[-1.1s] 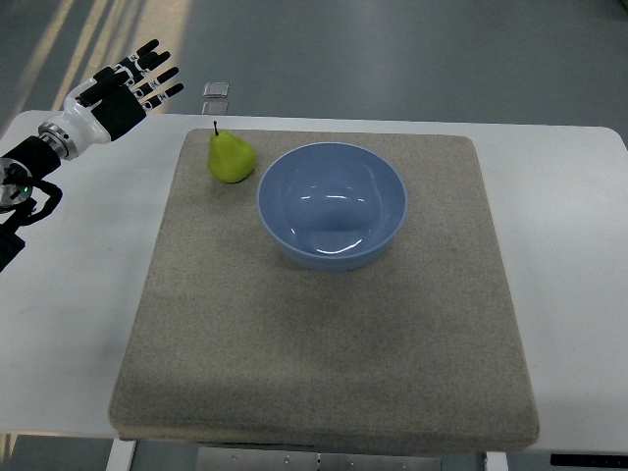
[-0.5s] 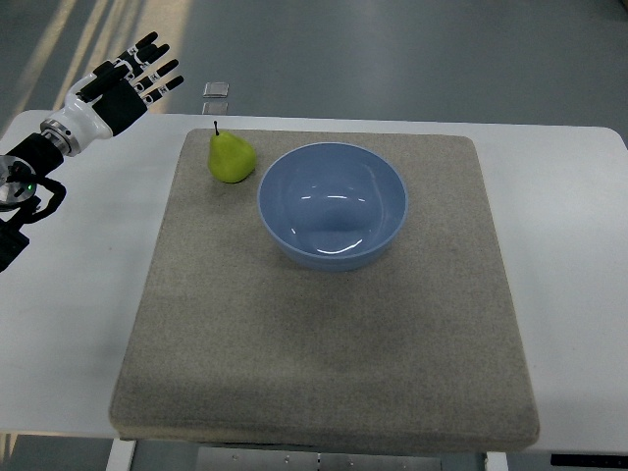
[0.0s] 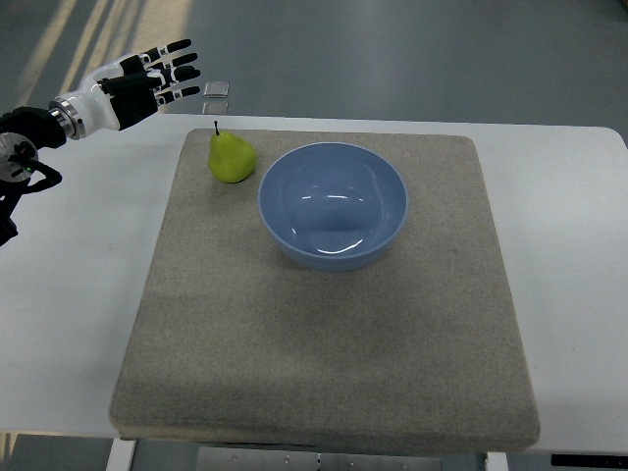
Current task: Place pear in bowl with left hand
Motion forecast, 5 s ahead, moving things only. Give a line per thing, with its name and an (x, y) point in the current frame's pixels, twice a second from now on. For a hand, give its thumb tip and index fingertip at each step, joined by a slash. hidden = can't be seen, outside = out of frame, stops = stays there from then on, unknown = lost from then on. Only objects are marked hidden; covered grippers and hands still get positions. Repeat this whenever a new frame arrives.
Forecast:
green pear: (232, 157) (232, 157) (232, 157) (232, 157) (231, 156) (230, 155) (230, 142) (230, 127) (232, 109) (268, 134) (303, 165)
black and white robot hand: (192, 71)/(189, 42) (230, 120)/(241, 64) (235, 152)/(262, 89) (239, 176)/(271, 115) (238, 183)/(271, 124) (228, 180)/(262, 119) (228, 169)/(259, 113) (229, 157)/(258, 108) (231, 143)/(260, 101) (261, 167)/(299, 127) (291, 197)/(338, 159)

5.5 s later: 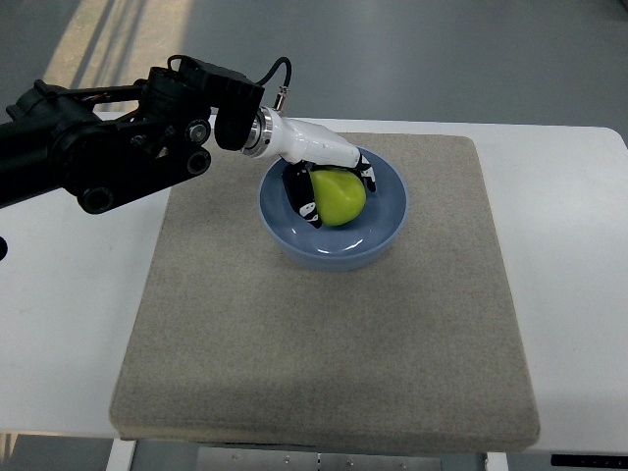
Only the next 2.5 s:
green pear: (337, 195) (341, 205) (345, 214) stops
black and white robot hand: (319, 226)/(374, 189) (302, 141)/(327, 98) (284, 60)/(280, 10) (229, 58)/(219, 17) (216, 68)/(216, 44) (154, 69)/(189, 37)

